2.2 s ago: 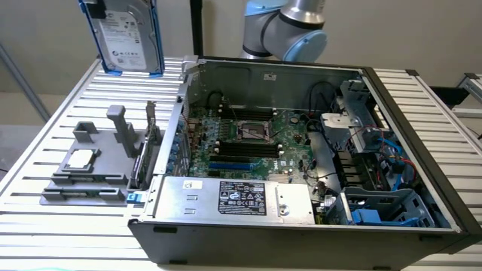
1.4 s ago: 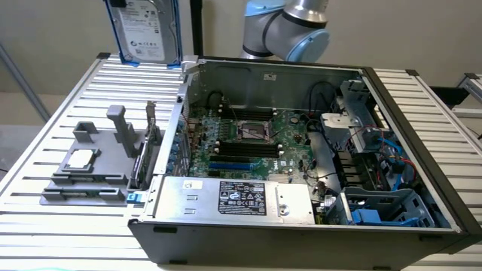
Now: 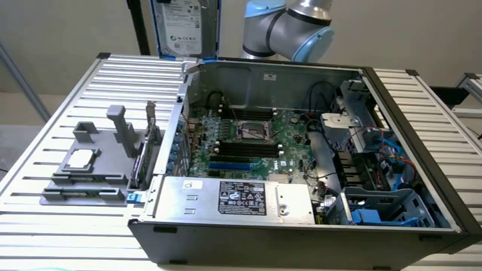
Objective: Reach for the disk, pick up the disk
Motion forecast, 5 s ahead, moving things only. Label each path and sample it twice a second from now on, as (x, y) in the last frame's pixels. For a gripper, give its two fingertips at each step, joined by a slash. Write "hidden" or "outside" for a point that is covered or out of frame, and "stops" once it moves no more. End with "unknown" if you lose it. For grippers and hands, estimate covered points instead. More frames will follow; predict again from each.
hard drive in blue caddy: (187, 15) (198, 16) (211, 16) (224, 17) (232, 21) (239, 24) (246, 27) (254, 30) (263, 34) (273, 37) (285, 41)
black robot gripper: (164, 2)/(166, 0) (177, 3)/(178, 0) (191, 4)/(192, 0) (205, 5)/(206, 1) (212, 8)/(213, 4) (220, 11)/(220, 6) (227, 14)/(227, 9) (234, 17)/(234, 12) (244, 20)/(244, 15) (255, 23)/(255, 18) (267, 28)/(266, 22)

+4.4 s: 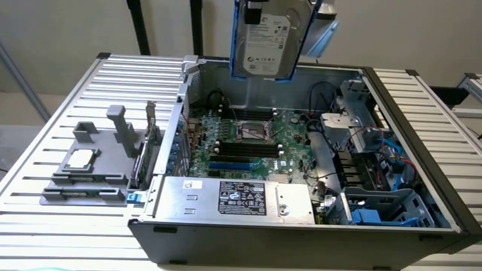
hard drive in blue caddy: (271, 36) (283, 40) (293, 44) (302, 47) (310, 51) (318, 54) (328, 57) (337, 59) (346, 60) (356, 62) (365, 66)
black robot gripper: (252, 23)/(252, 17) (265, 27)/(264, 21) (275, 31)/(273, 25) (283, 36)/(281, 29) (290, 40)/(288, 33) (298, 44)/(296, 38) (308, 47)/(305, 40) (318, 49)/(315, 42) (328, 51)/(324, 44) (338, 53)/(334, 46) (348, 57)/(343, 49)

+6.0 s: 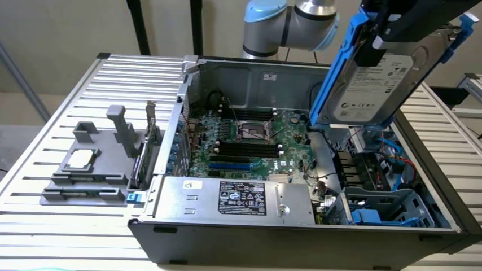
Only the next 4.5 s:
hard drive in blue caddy: (384, 74) (397, 79) (409, 84) (422, 90) (435, 95) (443, 101) (448, 108) (453, 114) (455, 119) (456, 122)
black robot gripper: (367, 65)/(361, 56) (384, 71)/(378, 62) (401, 77)/(395, 68) (419, 83)/(411, 74) (436, 89)/(428, 80) (447, 97)/(439, 87) (454, 105)/(446, 95) (462, 113)/(453, 102) (462, 117)/(453, 106) (462, 119)/(453, 108)

